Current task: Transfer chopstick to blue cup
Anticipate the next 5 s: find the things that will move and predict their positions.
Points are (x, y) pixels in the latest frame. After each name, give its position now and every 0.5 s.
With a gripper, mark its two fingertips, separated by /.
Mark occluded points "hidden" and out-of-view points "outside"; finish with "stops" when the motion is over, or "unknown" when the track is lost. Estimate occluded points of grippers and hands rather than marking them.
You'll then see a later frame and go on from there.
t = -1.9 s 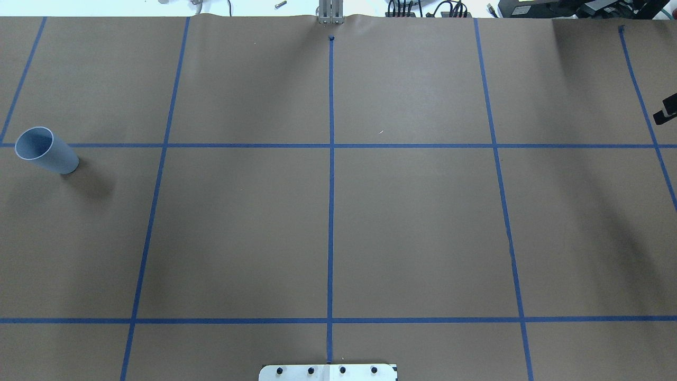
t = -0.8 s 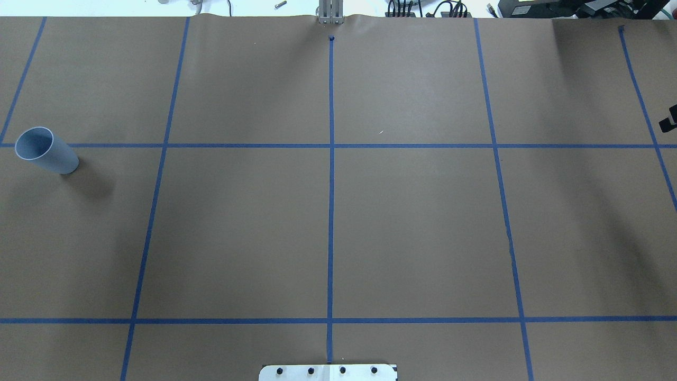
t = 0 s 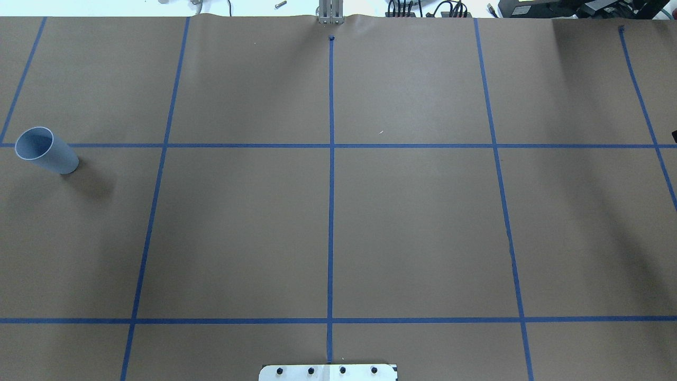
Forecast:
blue cup: (47, 150) (47, 150) (47, 150) (47, 150) (47, 150) (56, 148) (134, 135) (265, 134) (322, 160) (333, 174) (334, 176)
robot's left gripper: outside outside/(3, 159) outside/(21, 154) outside/(30, 145) outside/(35, 144) (39, 147)/(48, 146) (105, 117)/(107, 116) (252, 140)/(254, 139) (310, 165)/(313, 165) (317, 177)/(319, 176) (310, 178)/(327, 174)
robot's right gripper: outside (672, 141)/outside (669, 142)/outside (669, 142)/outside (668, 143)/outside (666, 144)/outside (669, 144)/outside outside outside outside outside

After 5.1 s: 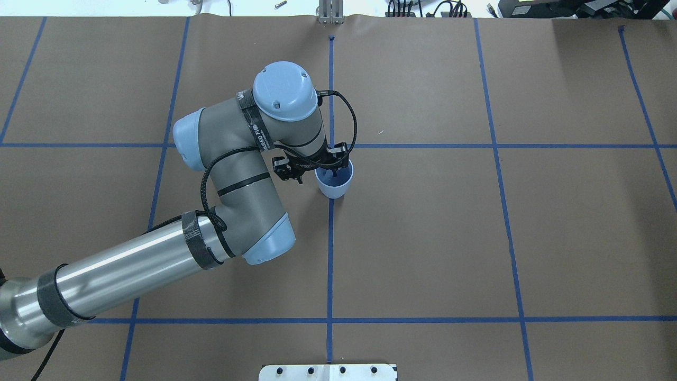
pink chopstick: hidden hidden hidden hidden hidden hidden hidden hidden (510, 113) (419, 131) (372, 144)
robot's left gripper: (303, 178)/(332, 172) (293, 173)/(333, 165) (290, 171)/(329, 163) (284, 174)/(323, 165) (282, 174)/(321, 165) (279, 174)/(318, 166) (268, 175)/(307, 166) (217, 153)/(257, 144) (130, 130)/(169, 124) (95, 124)/(134, 119) (93, 124)/(132, 119)
robot's right gripper: outside outside outside outside outside outside outside outside (525, 103)/(530, 105) (398, 128)/(403, 131) (369, 140)/(374, 143)

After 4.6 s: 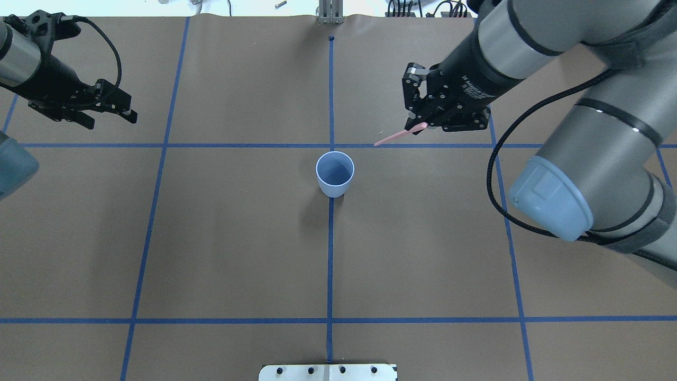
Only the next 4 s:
pink chopstick: (401, 134) (368, 146) (346, 158) (340, 184) stops
robot's left gripper: (94, 124)/(133, 119) (93, 124)/(132, 119) (92, 124)/(132, 120) (91, 124)/(131, 120) (79, 123)/(118, 119) (29, 121)/(69, 121) outside outside outside
robot's right gripper: (390, 131)/(394, 133) (365, 142)/(369, 145) (351, 148)/(355, 150) (341, 134)/(369, 149) (427, 86)/(470, 116) (563, 92)/(606, 109) outside outside outside

